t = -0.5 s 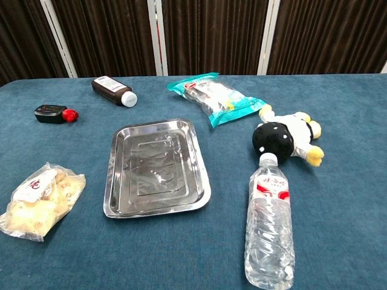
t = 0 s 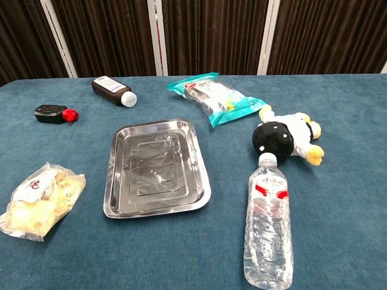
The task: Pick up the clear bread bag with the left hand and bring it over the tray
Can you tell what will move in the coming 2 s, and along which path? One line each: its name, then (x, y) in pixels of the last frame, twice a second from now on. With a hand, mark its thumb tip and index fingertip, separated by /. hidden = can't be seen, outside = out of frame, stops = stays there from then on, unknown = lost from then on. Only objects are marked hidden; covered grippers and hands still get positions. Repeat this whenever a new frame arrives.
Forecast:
clear bread bag: (42, 202) (44, 201) (37, 181) (61, 143) (118, 128)
left robot hand: outside (13, 191)/(34, 151) (27, 195)/(35, 153) (53, 153)/(54, 115) (106, 138)/(109, 103)

